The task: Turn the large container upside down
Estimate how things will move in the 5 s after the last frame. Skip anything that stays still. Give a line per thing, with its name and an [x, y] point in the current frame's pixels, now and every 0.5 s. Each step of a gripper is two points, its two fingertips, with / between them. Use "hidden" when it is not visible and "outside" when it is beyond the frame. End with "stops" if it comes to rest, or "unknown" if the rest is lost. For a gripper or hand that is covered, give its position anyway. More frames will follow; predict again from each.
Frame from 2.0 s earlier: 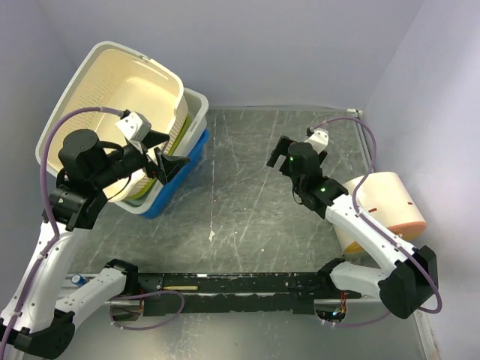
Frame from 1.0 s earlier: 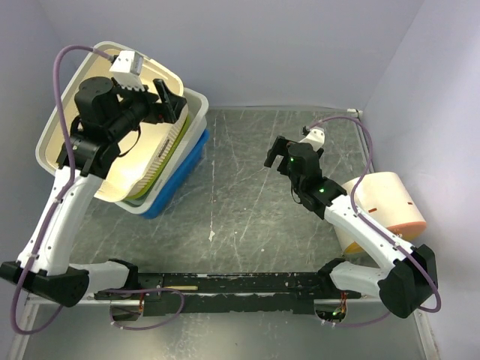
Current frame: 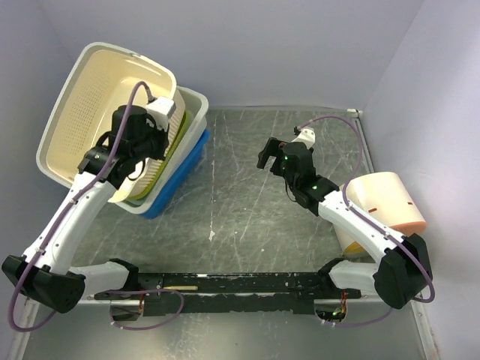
large cream perforated basket: [111, 121] [130, 72] [217, 58] [261, 95] [275, 133] [264, 150] [265, 152] [266, 152] [268, 150] [266, 146] [266, 145]
robot's left gripper: [165, 142]/[167, 143] [166, 81]/[169, 82] [223, 54]/[224, 54] [276, 101]/[276, 102] [281, 120]/[281, 120] [273, 130]/[273, 128] [266, 121]/[277, 117] [239, 115]/[258, 120] [223, 158]/[241, 163] [225, 158]/[242, 162] [224, 145]/[232, 146]
robot's right gripper: [261, 153]/[286, 159] [263, 152]/[288, 159] [298, 134]/[327, 145] [352, 129]/[380, 149] [324, 103]/[358, 114] [318, 116]/[340, 130] [306, 127]/[323, 142] [301, 135]/[317, 150] [293, 137]/[304, 152] [291, 134]/[299, 148] [291, 135]/[297, 150]

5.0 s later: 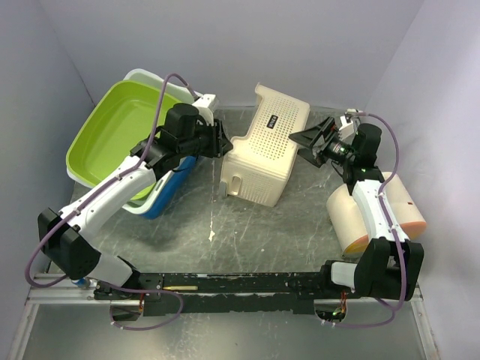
large cream perforated basket: [266, 146] [268, 144] [278, 141] [278, 128] [272, 128] [266, 128] [267, 129] [273, 131] [300, 112] [296, 131] [316, 126]
robot's left gripper: [224, 145]/[232, 146] [227, 143]/[227, 143] [232, 154]/[232, 154] [234, 158]/[236, 158] [228, 155]/[246, 157] [222, 134]/[237, 132] [241, 151]/[247, 148] [261, 149]/[262, 148] [279, 121]/[279, 120] [282, 141]/[282, 140] [304, 128]/[303, 127]
robot's right gripper: [291, 135]/[297, 150] [292, 130]/[295, 145] [287, 119]/[290, 133] [276, 107]/[283, 119] [275, 116]/[286, 127] [273, 124]/[284, 137] [284, 125]/[296, 138] [291, 128]/[305, 143] [321, 113]/[344, 126] [317, 120]/[340, 133] [324, 108]/[349, 122]

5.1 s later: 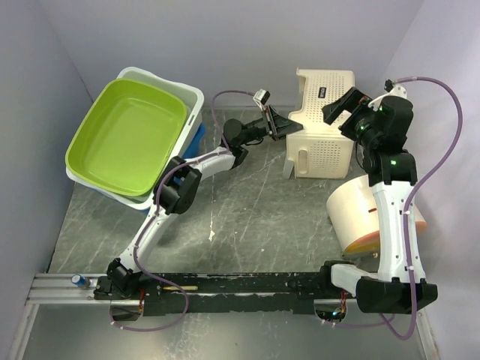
large cream perforated basket: [321, 125] [304, 125] [284, 123] [275, 133] [274, 142] [275, 144] [284, 144] [301, 143] [329, 144] stops
robot's left gripper: [304, 128]/[303, 127] [274, 133]/[273, 132] [263, 150]/[262, 147] [260, 175]/[262, 168] [260, 192]/[272, 186] [243, 209]/[259, 205] [249, 178]/[266, 172] [268, 171]/[283, 168] [286, 161]/[301, 159] [278, 146]/[294, 145] [253, 132]/[271, 135]
robot's right gripper: [325, 107]/[350, 122] [322, 114]/[346, 128] [319, 123]/[342, 137] [317, 127]/[341, 140] [307, 123]/[328, 137] [291, 104]/[311, 116] [290, 110]/[309, 116] [328, 115]/[334, 118] [354, 118]/[368, 128] [319, 99]/[344, 112] [305, 148]/[329, 162]

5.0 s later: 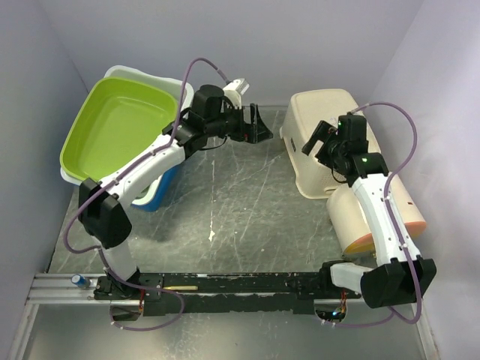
large cream perforated basket: [331, 142] [329, 136] [330, 132] [337, 131] [349, 130] stops
green plastic tub: [119, 135] [119, 135] [119, 135] [119, 135] [119, 135] [119, 135] [119, 135] [117, 130] [122, 118] [158, 126] [201, 95]
robot's left gripper: [253, 131]/[271, 135] [238, 146]/[259, 150] [207, 131]/[230, 132] [173, 133]/[200, 134] [154, 128]/[181, 128] [137, 164]/[163, 166] [133, 179]/[153, 180] [135, 185]/[144, 186] [144, 143]/[145, 143] [161, 108]/[161, 108] [205, 88]/[206, 88]
robot's right gripper: [305, 148]/[329, 162] [306, 149]/[330, 162] [260, 113]/[285, 120] [283, 113]/[307, 122] [269, 103]/[293, 112] [271, 113]/[295, 122] [270, 112]/[293, 122] [268, 113]/[291, 122] [268, 112]/[291, 122] [275, 107]/[299, 118] [298, 103]/[323, 117]

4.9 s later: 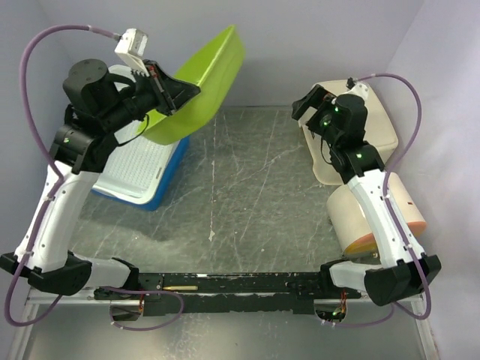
green plastic tub: [196, 88] [244, 145] [252, 159] [249, 169] [251, 173] [252, 171] [262, 161] [268, 147] [272, 138] stops
robot's left gripper: [199, 88]/[199, 88] [238, 126]/[238, 126] [210, 144]/[210, 143] [196, 181]/[210, 170] [183, 162]/[206, 154] [162, 149]/[189, 141] [157, 152]/[184, 145] [156, 153]/[183, 145] [152, 155]/[181, 149] [148, 147]/[176, 144] [150, 150]/[175, 151]
robot's right gripper: [295, 103]/[320, 116] [304, 111]/[330, 126] [298, 128]/[323, 141] [277, 151]/[301, 159] [225, 212]/[248, 205] [217, 197]/[241, 194] [209, 172]/[233, 172] [220, 137]/[241, 143] [250, 162]/[274, 165] stops

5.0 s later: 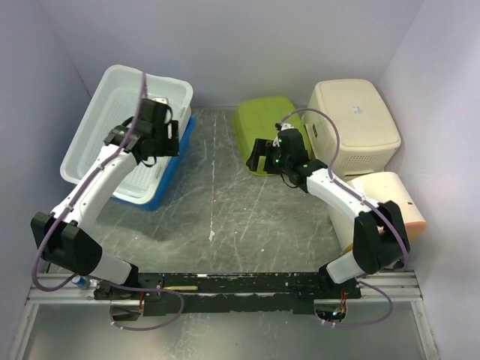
white perforated basket: [127, 134] [127, 134] [127, 134] [126, 129] [123, 109] [140, 87] [170, 63] [207, 64] [242, 91] [257, 183] [233, 242]
white plastic tub: [127, 136] [127, 136] [127, 136] [127, 132] [126, 117] [133, 108] stops
blue plastic tub: [139, 154] [139, 154] [139, 154] [137, 150] [134, 138] [137, 131] stops
robot's left gripper: [148, 150]/[172, 149] [148, 104]/[169, 95] [161, 110]/[180, 102] [166, 107]/[180, 99] [173, 100]/[174, 99] [173, 76]/[174, 75] [198, 72]/[199, 72] [223, 82]/[224, 82] [236, 96]/[237, 96] [246, 125]/[246, 125] [233, 162]/[233, 162]
robot's right gripper: [248, 163]/[271, 165] [249, 163]/[273, 165] [250, 168]/[274, 170] [249, 167]/[272, 169] [248, 166]/[272, 169] [247, 166]/[270, 169] [246, 166]/[270, 168] [261, 143]/[287, 147] [313, 117]/[343, 130] [343, 119]/[375, 135] [337, 120]/[370, 135]

